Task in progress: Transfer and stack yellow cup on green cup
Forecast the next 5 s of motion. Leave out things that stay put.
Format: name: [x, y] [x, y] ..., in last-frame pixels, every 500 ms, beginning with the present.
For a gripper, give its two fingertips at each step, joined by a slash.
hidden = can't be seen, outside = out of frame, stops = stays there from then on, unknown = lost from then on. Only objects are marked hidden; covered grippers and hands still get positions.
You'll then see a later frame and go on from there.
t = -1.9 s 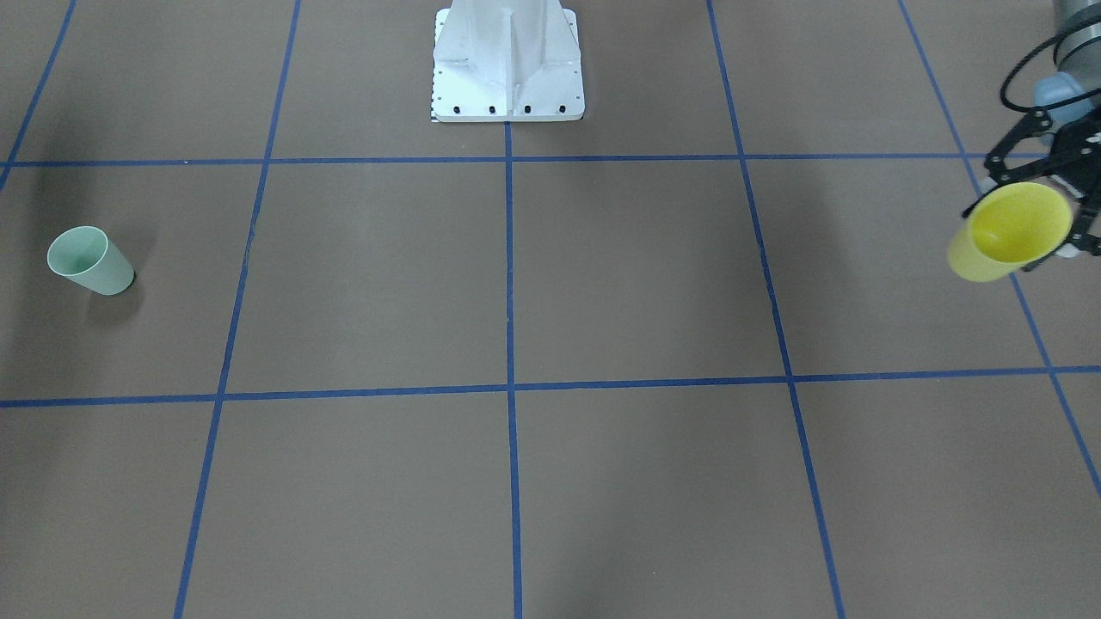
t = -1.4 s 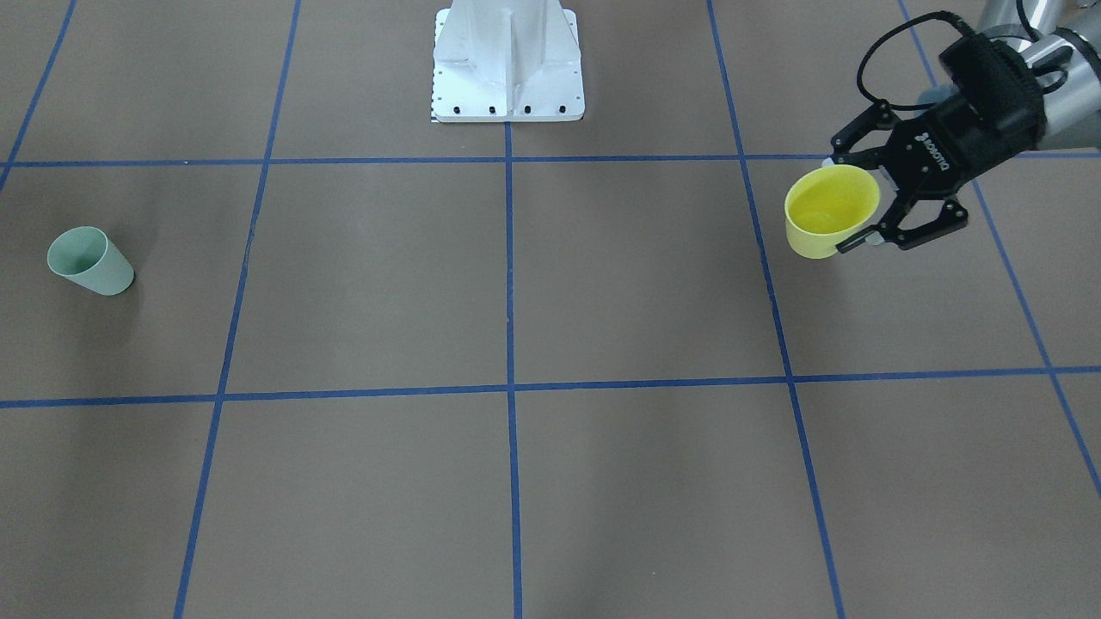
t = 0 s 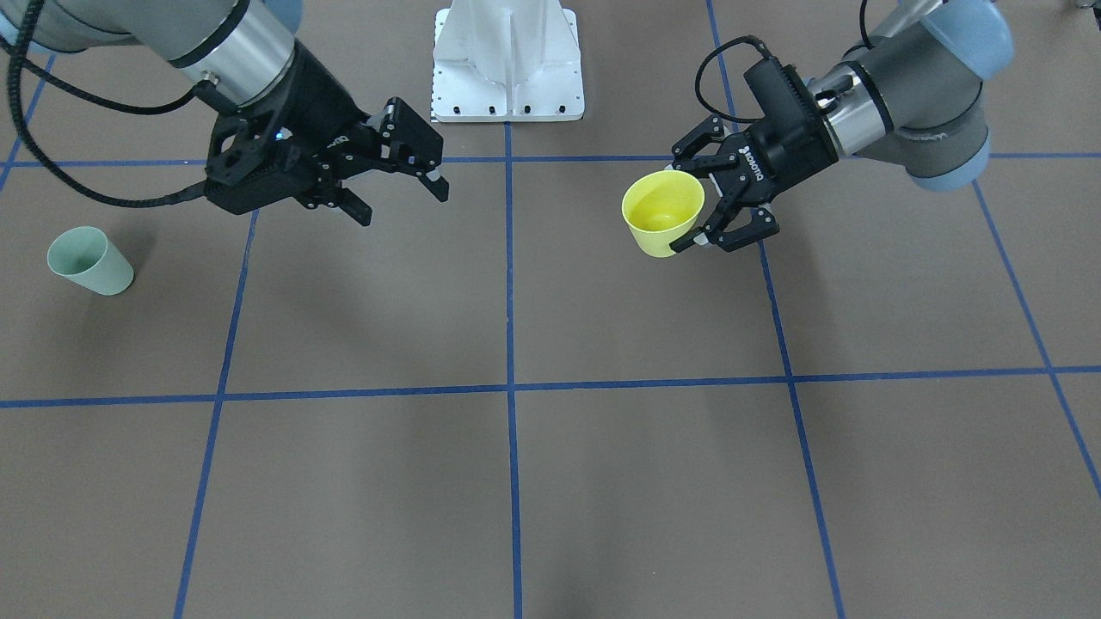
yellow cup: [662, 212] [618, 212] [607, 203] [599, 194] [595, 189] [595, 189] [595, 189] [595, 188] [595, 187] [590, 187] [586, 186]
robot's left gripper: [671, 243]/[650, 197] [626, 241]/[605, 198] [615, 234]/[594, 191] [607, 221]/[588, 178] [603, 216]/[584, 172] [602, 216]/[584, 173] [602, 216]/[584, 173] [602, 216]/[584, 173] [601, 214]/[583, 171] [594, 208]/[578, 166] [596, 206]/[576, 155]
robot's right gripper: [445, 192]/[374, 215] [519, 175]/[447, 190] [558, 168]/[486, 179] [581, 173]/[507, 184] [598, 182]/[524, 191] [599, 189]/[525, 197] [600, 183]/[528, 192] [591, 185]/[545, 192] [575, 190]/[564, 192] [565, 200]/[559, 201] [562, 200]/[555, 201]

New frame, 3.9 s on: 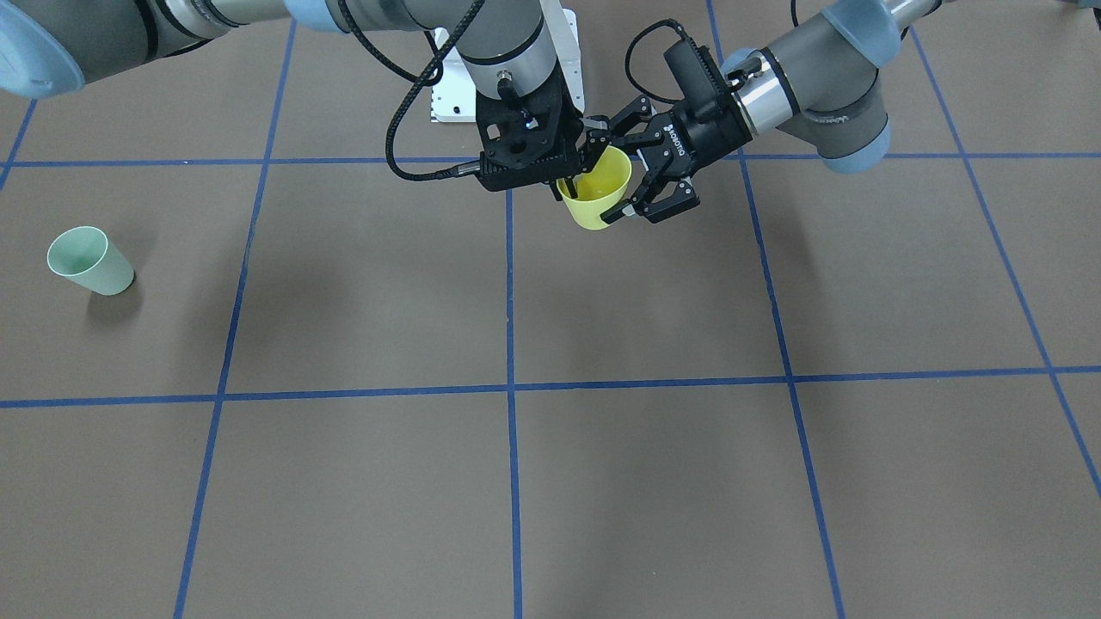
yellow cup: [595, 187] [591, 187] [586, 186] [570, 188] [526, 198] [438, 225] [329, 262] [255, 262] [192, 252] [129, 242] [84, 240]
robot's left gripper: [601, 214]/[583, 171] [595, 209]/[578, 166] [594, 205]/[576, 157] [603, 211]/[580, 152] [610, 218]/[586, 159] [668, 270]/[630, 213] [802, 339]/[742, 297] [1003, 344]/[927, 324] outside/[1081, 298] outside outside
robot's right gripper: [580, 188]/[560, 192] [567, 198]/[560, 200] [562, 201]/[555, 202] [550, 190]/[546, 191] [508, 190]/[504, 191] [412, 238]/[408, 237] [303, 268]/[298, 267] [221, 264]/[215, 264] [164, 243]/[159, 243] [107, 247]/[101, 248] [61, 240]/[56, 241]

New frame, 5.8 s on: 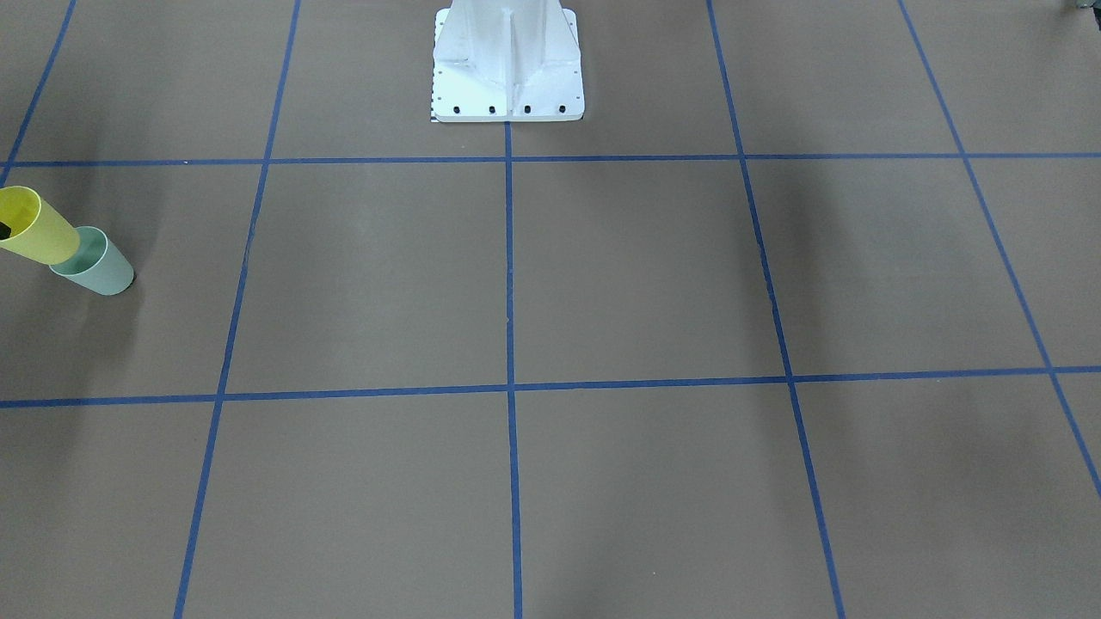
yellow cup: [33, 225] [37, 230] [45, 232] [54, 234] [79, 250] stops
robot's right gripper: [10, 230]/[6, 231] [13, 234]/[9, 236] [30, 239]/[26, 240] [36, 238]/[31, 240] [54, 231]/[10, 244] [10, 233]/outside outside outside outside stops

